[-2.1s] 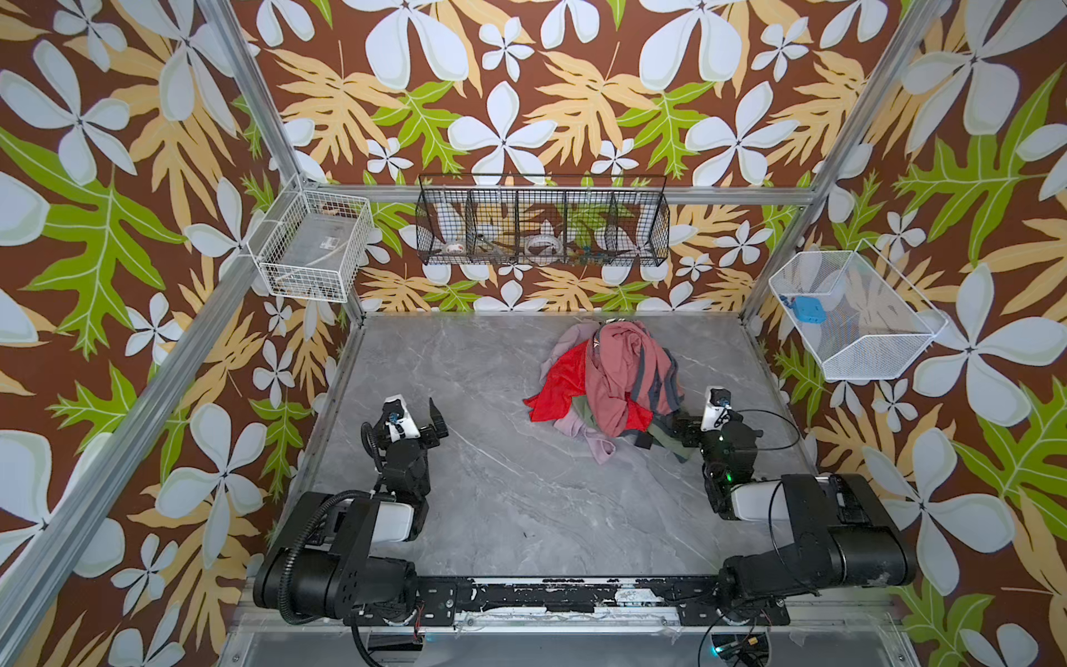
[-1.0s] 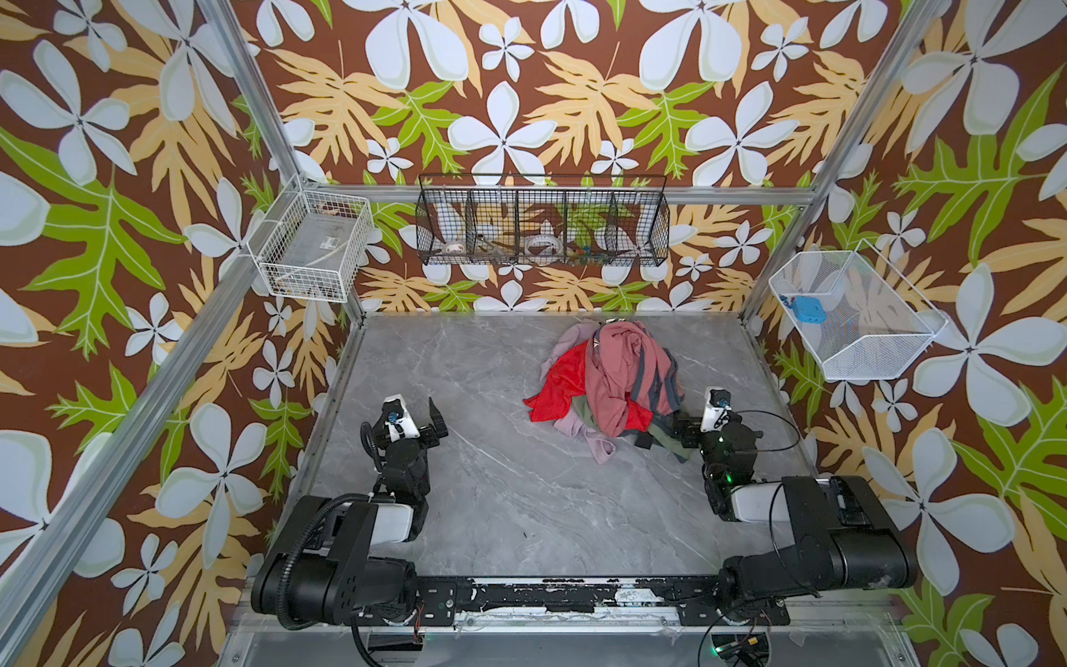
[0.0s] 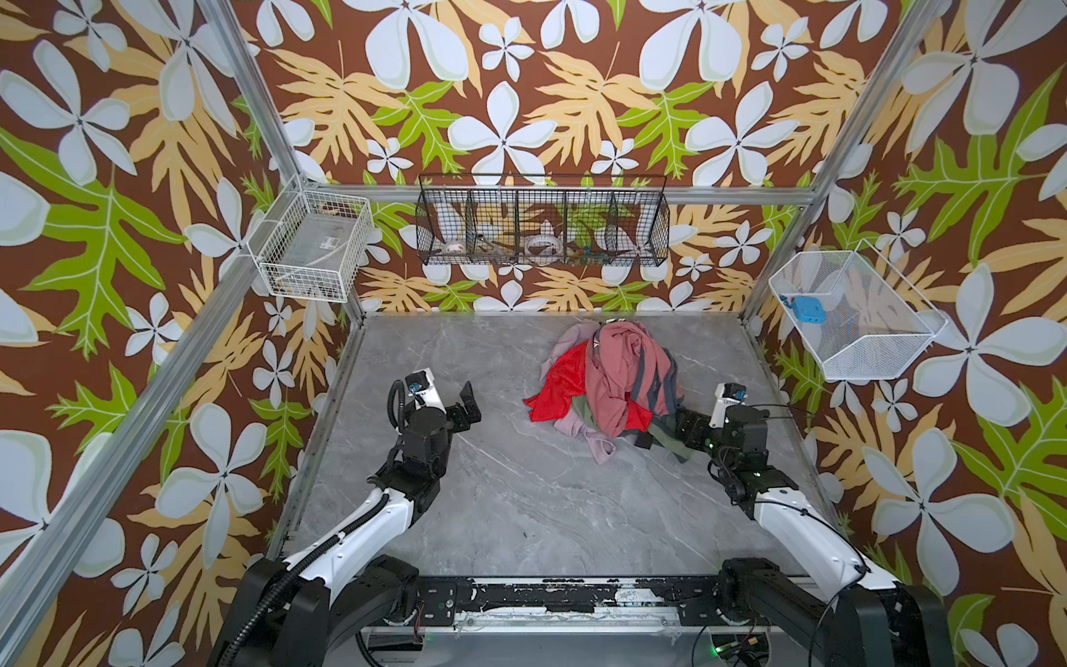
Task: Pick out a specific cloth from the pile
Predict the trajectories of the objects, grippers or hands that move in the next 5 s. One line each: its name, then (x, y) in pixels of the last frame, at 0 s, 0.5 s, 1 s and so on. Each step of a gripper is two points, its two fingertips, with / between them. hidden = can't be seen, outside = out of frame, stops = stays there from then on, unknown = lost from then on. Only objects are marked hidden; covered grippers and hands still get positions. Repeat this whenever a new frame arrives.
light pink cloth: (584, 412) (584, 412) (584, 412) (584, 412) (584, 411) (584, 407) (589, 393) (590, 392) stops
robot's left gripper: (427, 394)/(468, 384) (458, 396)/(500, 394) (460, 398)/(501, 397) (457, 400)/(499, 398) (455, 400)/(497, 397) (457, 398)/(499, 396) (475, 397)/(516, 397) (523, 397)/(561, 408) (556, 382)/(589, 400) (568, 377)/(595, 394) (590, 388)/(606, 400)
robot's right gripper: (677, 412)/(706, 421) (640, 438)/(665, 442) (613, 457)/(638, 453) (593, 458)/(619, 450) (592, 451)/(607, 446) (592, 436)/(593, 436) (590, 405)/(591, 405) (594, 390)/(595, 390) stops

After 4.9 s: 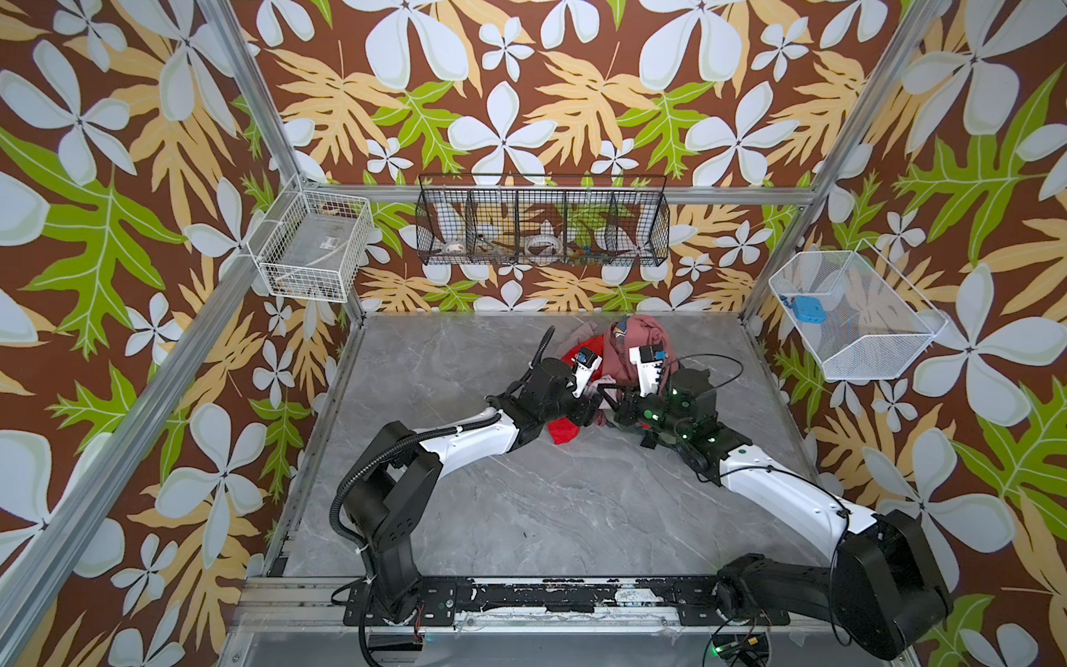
light pink cloth: (597, 394) (600, 395) (603, 393) (601, 385) (602, 373) (599, 364) (594, 365) (583, 362) (539, 352) (477, 350) (445, 356)
robot's left gripper: (585, 384)/(608, 400) (594, 390)/(597, 392) (592, 384)/(595, 386) (595, 373)/(599, 375) (600, 356)/(603, 358) (599, 333)/(602, 335) (595, 317)/(599, 319) (586, 294)/(590, 296) (532, 281)/(537, 282) (451, 277)/(456, 277) (407, 281)/(413, 280)
robot's right gripper: (598, 388)/(598, 387) (605, 386)/(622, 384) (623, 384)/(644, 385) (624, 392)/(640, 395) (623, 394)/(643, 399) (625, 396)/(646, 402) (627, 397)/(648, 404) (627, 395)/(649, 402) (633, 388)/(657, 394) (640, 381)/(664, 386) (641, 379)/(666, 384)

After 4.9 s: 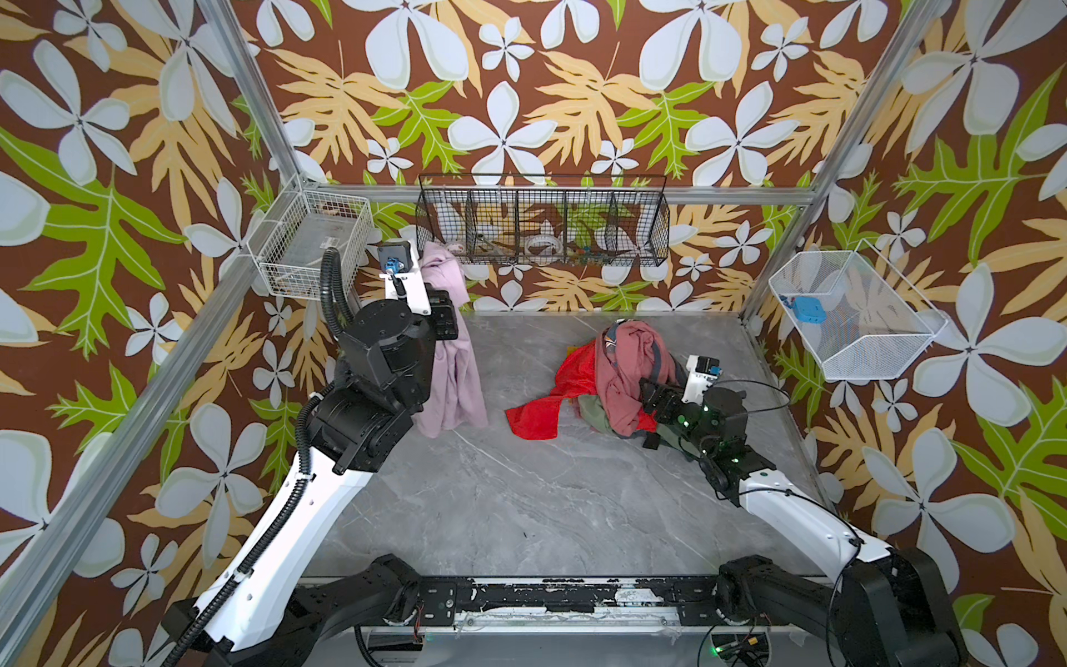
light pink cloth: (443, 350) (450, 372) (520, 384) (533, 393) (489, 380) (448, 389) (434, 403) (445, 417) (447, 434) stops
robot's left gripper: (423, 275)/(428, 275) (449, 309)/(453, 309) (542, 335)/(545, 335) (554, 352)/(557, 351) (469, 323)/(473, 322) (411, 313)/(416, 313) (435, 339)/(439, 339) (441, 351)/(445, 350) (439, 418)/(442, 416) (432, 453)/(444, 445) (406, 449)/(436, 432)

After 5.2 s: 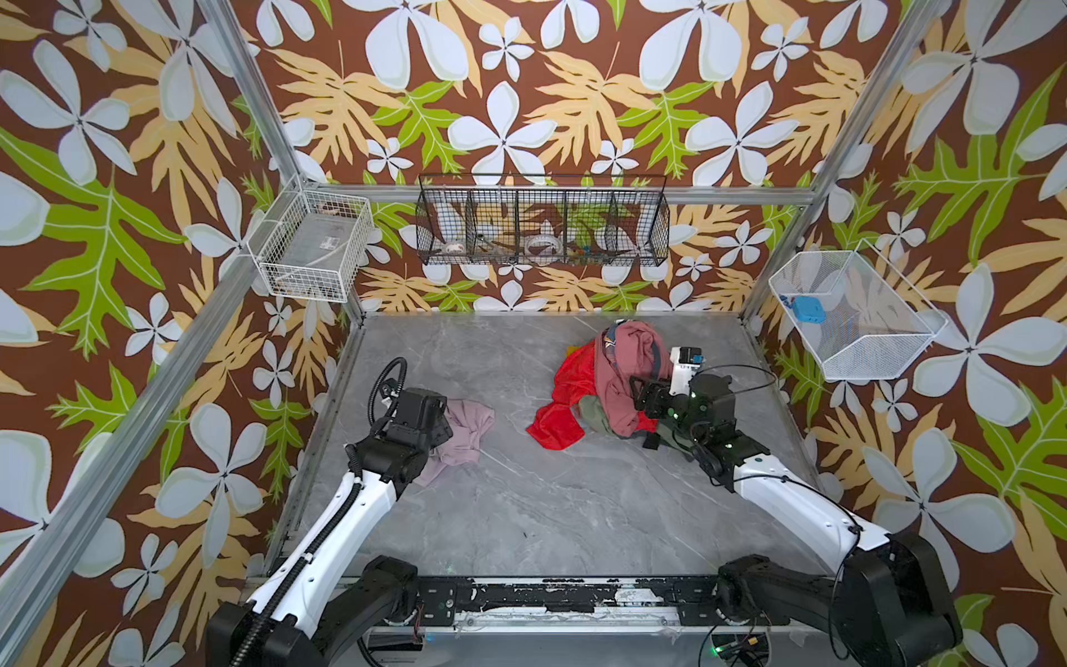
light pink cloth: (448, 437) (450, 443) (452, 447) (455, 426) (458, 378) (456, 374) (457, 388) stops
robot's left gripper: (406, 435)/(438, 418) (418, 425)/(457, 415) (438, 443)/(469, 438) (455, 418)/(460, 418) (451, 366)/(456, 366) (447, 354)/(452, 353) (451, 386)/(456, 385) (458, 388)/(462, 388) (442, 387)/(475, 382) (421, 381)/(462, 371) (378, 413)/(423, 397)
robot's right gripper: (631, 378)/(658, 381) (635, 378)/(663, 380) (637, 381)/(666, 382) (640, 381)/(669, 382) (645, 377)/(675, 379) (649, 378)/(679, 379) (647, 379)/(678, 381) (647, 382)/(678, 383) (649, 386)/(682, 386) (664, 395)/(701, 392) (695, 411)/(734, 416)

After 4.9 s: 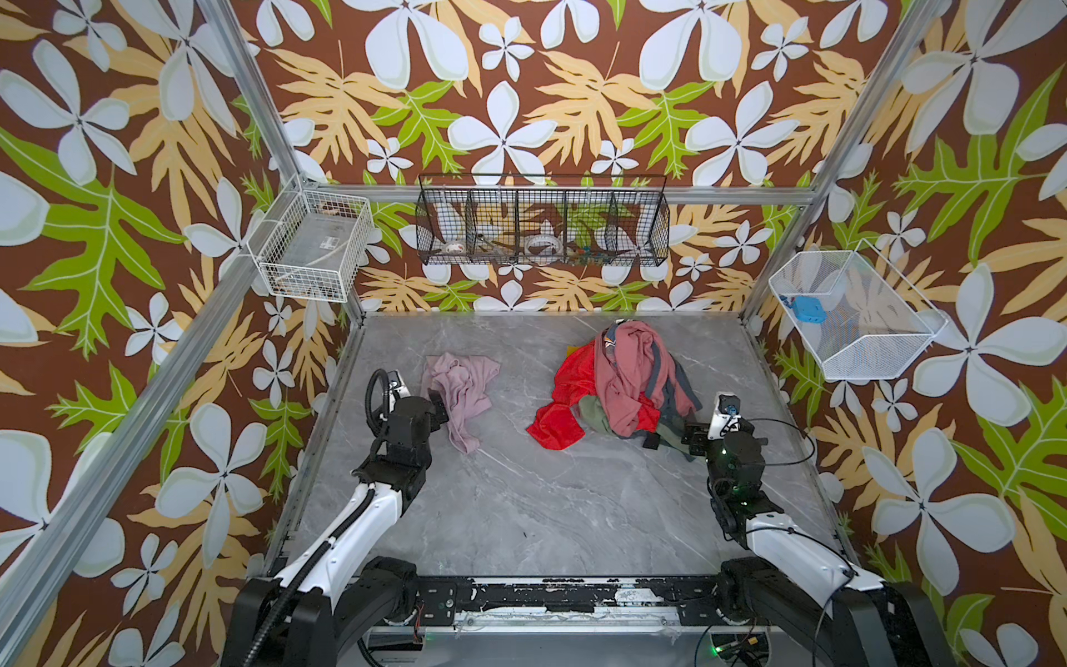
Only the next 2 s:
robot's left gripper: (385, 408)/(429, 392) (366, 428)/(410, 410) (383, 420)/(426, 407) stops

